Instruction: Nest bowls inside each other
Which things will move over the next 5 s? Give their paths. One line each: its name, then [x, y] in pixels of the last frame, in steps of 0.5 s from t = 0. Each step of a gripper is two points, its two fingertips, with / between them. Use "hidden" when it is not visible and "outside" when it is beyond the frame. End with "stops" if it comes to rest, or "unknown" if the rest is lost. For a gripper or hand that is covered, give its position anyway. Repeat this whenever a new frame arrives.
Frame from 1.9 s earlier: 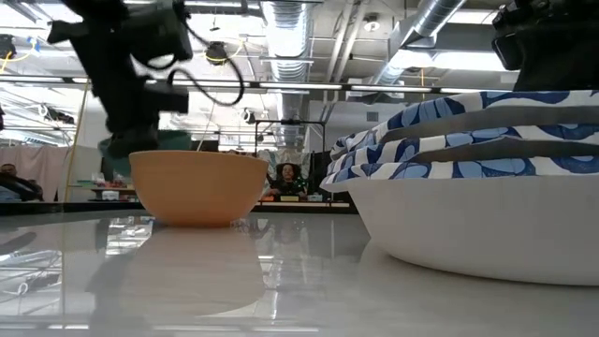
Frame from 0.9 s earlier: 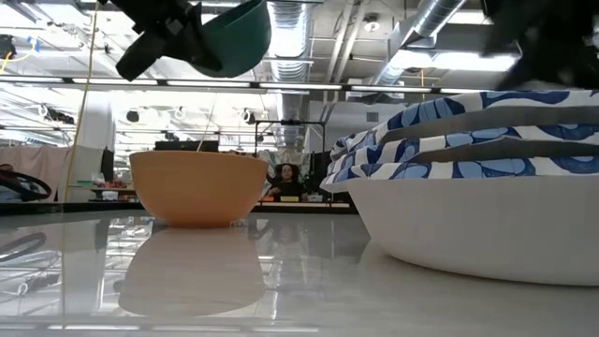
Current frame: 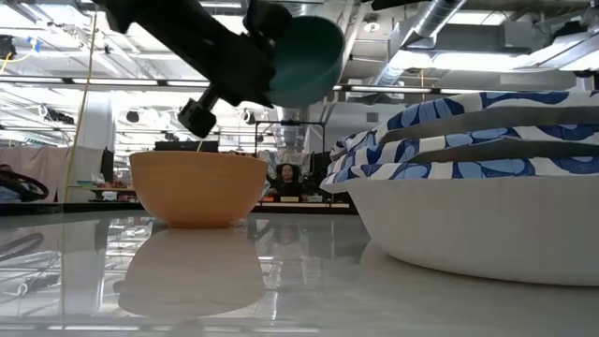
green bowl: [301, 62] [304, 56] [304, 56] [304, 55] [310, 59] [316, 69] [318, 77] [328, 75] [379, 44] [471, 47] [512, 84]
robot's left gripper: [273, 98]/[273, 98] [280, 92]/[280, 92] [280, 91]/[280, 91] [281, 91]/[281, 91] [283, 91]/[283, 91] [298, 83]/[292, 94] [300, 58]/[288, 87] outside/[276, 3] outside outside outside
robot's right gripper: outside/[372, 8] [336, 6]/[350, 4] [324, 13]/[346, 13] [325, 31]/[344, 30] [334, 44]/[337, 44] [339, 59]/[340, 59] [338, 64]/[339, 64] [347, 86]/[347, 87] [382, 75]/[382, 76] [449, 79]/[449, 80] [474, 146]/[474, 146]

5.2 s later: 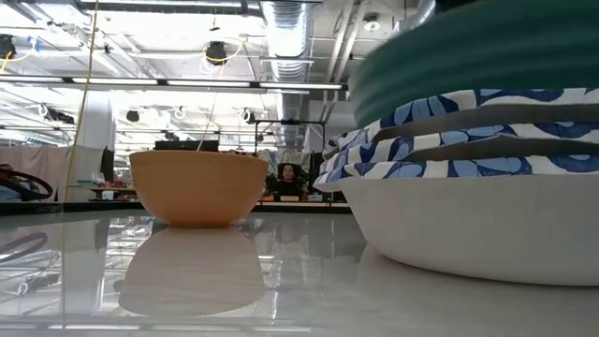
green bowl: [519, 98] [525, 117] [530, 119] [529, 117] [524, 105] [522, 102] stops
robot's left gripper: outside outside outside outside outside outside outside outside outside outside [19, 124]/[19, 124]
robot's right gripper: [481, 153]/[481, 154] [489, 160]/[491, 164] [487, 155]/[492, 166] [472, 148]/[479, 164] [479, 139]/[482, 160] [485, 120]/[489, 154] [485, 87]/[483, 121] [478, 89]/[478, 121] [478, 85]/[477, 118] [470, 87]/[471, 118] [424, 93]/[435, 114]

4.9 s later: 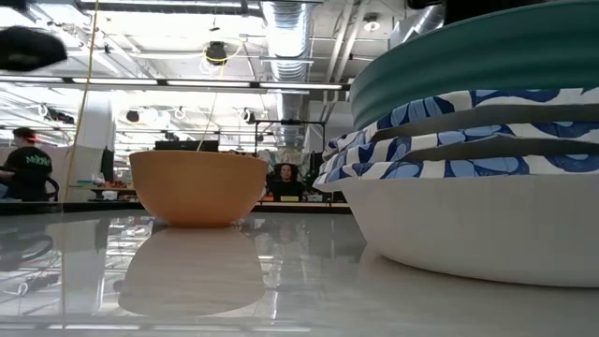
blue bowl: hidden [154, 24] [193, 29] [221, 63] [271, 52] [331, 13] [311, 25] [302, 34] [297, 42] stops
robot's left gripper: outside [121, 39]/[121, 39] outside [205, 23]/[205, 23] [275, 48]/[275, 48] [304, 23]/[304, 23] [289, 29]/[289, 29] [267, 43]/[267, 43] [267, 60]/[267, 60] [269, 58]/[269, 58] [272, 56]/[272, 56]
robot's right gripper: [433, 93]/[442, 115] [384, 79]/[401, 95] [350, 2]/[374, 8] outside/[372, 2] outside/[369, 5] outside [355, 7]/[382, 8] [351, 30]/[377, 27] outside [306, 13]/[327, 13] [314, 28]/[328, 28]

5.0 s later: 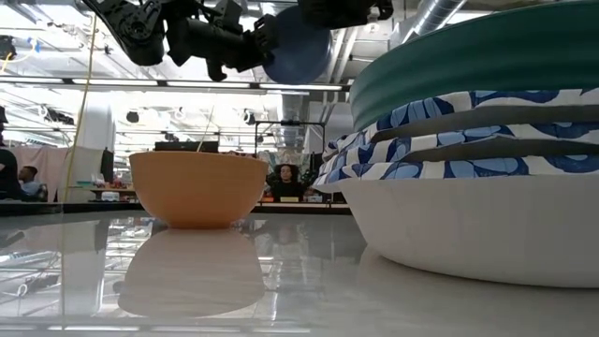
blue bowl: [296, 46] [311, 48] [310, 73] [317, 100] [354, 118] [376, 92] [459, 28] [485, 25] [504, 33] [511, 40] [512, 42]
robot's left gripper: [272, 56]/[272, 56] [280, 52]/[285, 50] [277, 71]/[293, 70] [272, 58]/[287, 57] [254, 43]/[258, 35] [198, 5]/outside outside outside outside outside outside
robot's right gripper: [314, 28]/[328, 28] [333, 37]/[334, 37] [331, 71]/[332, 71] [341, 99]/[341, 99] [366, 125]/[366, 125] [383, 114]/[384, 114] [441, 67]/[441, 68] [458, 54]/[459, 55] [470, 97]/[470, 98] [479, 100]/[479, 101] [481, 97]/[481, 97]

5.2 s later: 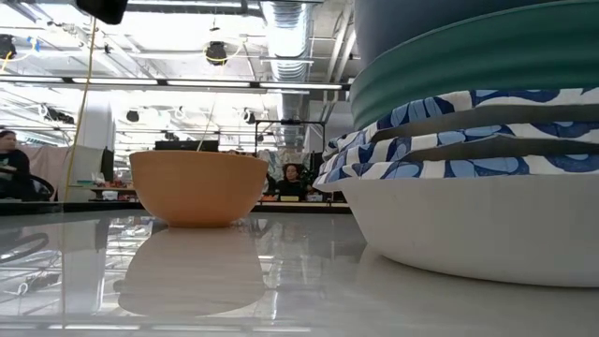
blue bowl: [513, 42] [512, 48] [513, 56] [519, 67] [522, 73] [519, 75] [526, 91] stops
robot's left gripper: outside outside outside outside outside [139, 17]/outside [139, 16]/outside [140, 18]/outside [140, 18]/outside [142, 28]/outside [144, 23]/outside
robot's right gripper: [484, 94]/[484, 95] [478, 95]/[478, 95] [486, 131]/[486, 132] [496, 137]/[499, 146] [499, 126]/[502, 149] [500, 96]/[502, 127] [505, 114]/[512, 139] [504, 60]/[503, 87] [550, 67]/[551, 90] [541, 122]/[545, 133] [498, 83]/[506, 97]

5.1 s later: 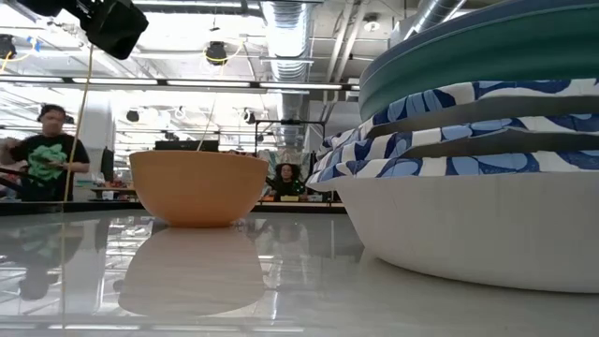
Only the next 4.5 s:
blue bowl: [527, 92] [527, 84] stops
orange bowl: [198, 186] [198, 186] [198, 186] [198, 186] [198, 186] [184, 186] [190, 175] [214, 116] [229, 56] [238, 28]
robot's left gripper: [144, 23]/outside [146, 21]/outside [153, 30]/outside [188, 124]/[181, 107] [192, 161]/[189, 156] [185, 201]/[181, 201] [196, 194]/[196, 194] [215, 111]/[215, 111] [223, 53]/[224, 53] [234, 13]/[234, 13]
robot's right gripper: [487, 79]/[500, 91] [478, 125]/[492, 128] [469, 107]/[483, 110] [458, 45]/[471, 50] [459, 45]/[471, 50] [456, 44]/[469, 50] [455, 43]/[468, 50] [381, 20]/[400, 28] [332, 11]/[351, 13] outside

